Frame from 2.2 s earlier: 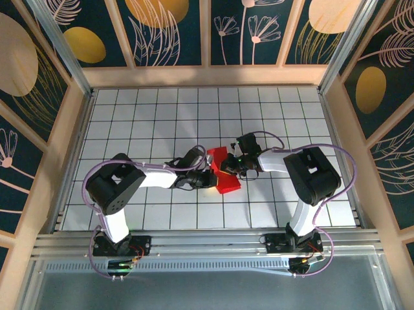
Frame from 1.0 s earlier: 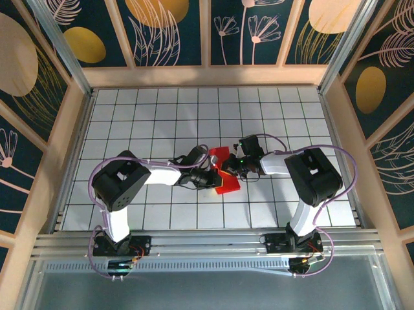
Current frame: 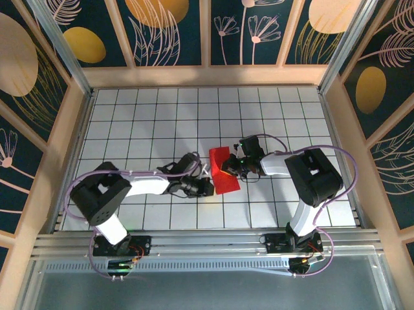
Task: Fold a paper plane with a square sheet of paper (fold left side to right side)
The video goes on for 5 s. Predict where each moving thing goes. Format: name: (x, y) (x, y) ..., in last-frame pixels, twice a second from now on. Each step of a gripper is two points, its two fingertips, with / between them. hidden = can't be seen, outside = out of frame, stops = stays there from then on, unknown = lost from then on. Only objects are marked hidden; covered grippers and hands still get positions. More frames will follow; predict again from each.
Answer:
robot's left gripper: (214, 193)/(214, 193) (215, 169)/(216, 169) (216, 176)/(216, 176) (218, 177)/(218, 177) (219, 177)/(219, 177) (219, 177)/(219, 177) (220, 169)/(220, 169) (218, 171)/(218, 171) (216, 170)/(216, 170) (213, 159)/(213, 159) (208, 148)/(208, 148)
robot's right gripper: (222, 170)/(222, 170) (223, 170)/(223, 170) (223, 170)/(223, 170) (222, 170)/(223, 170) (228, 166)/(228, 166) (227, 184)/(227, 184) stops

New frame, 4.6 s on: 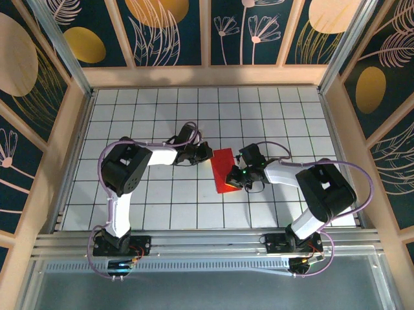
robot's left gripper: (211, 155)/(212, 155) (206, 147)/(206, 147) (199, 142)/(199, 142) (210, 162)/(210, 162) (214, 162)/(214, 162) (212, 164)/(212, 164) stops
robot's right gripper: (227, 184)/(227, 184) (227, 184)/(227, 184) (224, 183)/(224, 183) (223, 183)/(223, 183) (223, 183)/(223, 183) (221, 174)/(226, 177) (238, 185)/(244, 189) (234, 189)/(240, 192) (232, 188)/(238, 191) (230, 184)/(236, 187) (231, 185)/(237, 188)

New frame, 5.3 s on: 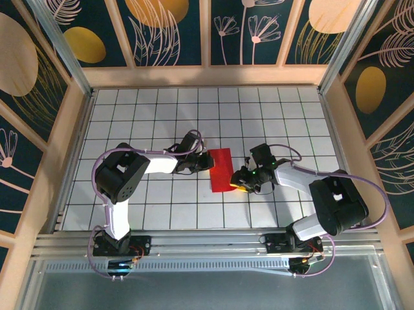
robot's left gripper: (212, 165)/(212, 165) (212, 165)/(212, 165) (212, 165)/(212, 165) (212, 165)/(212, 165) (212, 165)/(212, 165) (207, 164)/(210, 163) (217, 170)/(226, 176) (226, 180)/(238, 191) (230, 184)/(230, 184) (228, 178)/(228, 178) (226, 180)/(226, 180)
robot's right gripper: (231, 184)/(237, 188) (230, 183)/(236, 187) (228, 179)/(233, 182) (225, 174)/(230, 178) (226, 164)/(230, 167) (228, 166)/(228, 166) (229, 167)/(229, 167) (229, 167)/(229, 167) (229, 167)/(230, 167) (239, 145)/(245, 149) (240, 181)/(241, 181)

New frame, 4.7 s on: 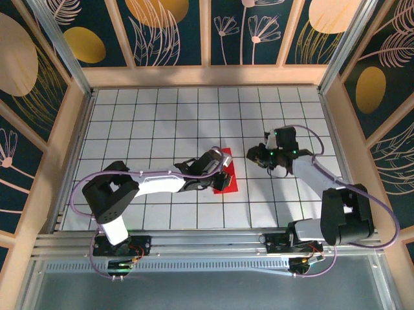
robot's left gripper: (228, 180)/(228, 180) (227, 180)/(227, 180) (226, 181)/(226, 181) (221, 182)/(221, 182) (215, 180)/(215, 180) (214, 177)/(214, 177) stops
robot's right gripper: (246, 156)/(249, 158) (233, 187)/(233, 187) (233, 191)/(233, 191) (234, 192)/(234, 192) (234, 192)/(234, 192) (234, 192)/(234, 192) (234, 192)/(234, 192) (234, 192)/(234, 192) (234, 192)/(234, 192) (234, 192)/(234, 192) (231, 184)/(231, 185)

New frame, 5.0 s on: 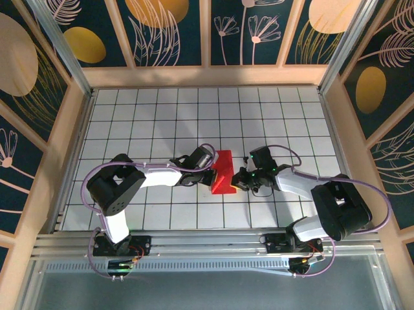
robot's left gripper: (213, 176)/(213, 176) (213, 176)/(213, 176) (213, 176)/(213, 176) (213, 176)/(213, 176) (213, 176)/(214, 176) (210, 172)/(216, 174) (211, 176)/(213, 177) (220, 188)/(220, 188) (217, 189)/(218, 189) stops
robot's right gripper: (231, 185)/(231, 185) (223, 178)/(223, 179) (220, 178)/(220, 178) (221, 179)/(221, 179) (223, 182)/(223, 182) stops

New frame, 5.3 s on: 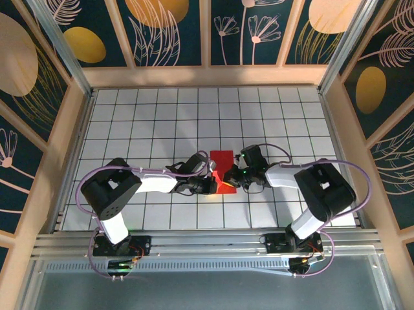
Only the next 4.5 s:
robot's left gripper: (215, 189)/(216, 189) (215, 189)/(216, 189) (215, 189)/(215, 189) (215, 189)/(215, 189) (215, 188)/(215, 188) (215, 188)/(215, 188) (215, 188)/(215, 188) (220, 184)/(221, 184) stops
robot's right gripper: (223, 181)/(223, 181) (219, 180)/(219, 180) (219, 181)/(219, 181) (224, 177)/(224, 177) (234, 169)/(235, 169) (231, 166)/(231, 166) (224, 175)/(224, 175) stops

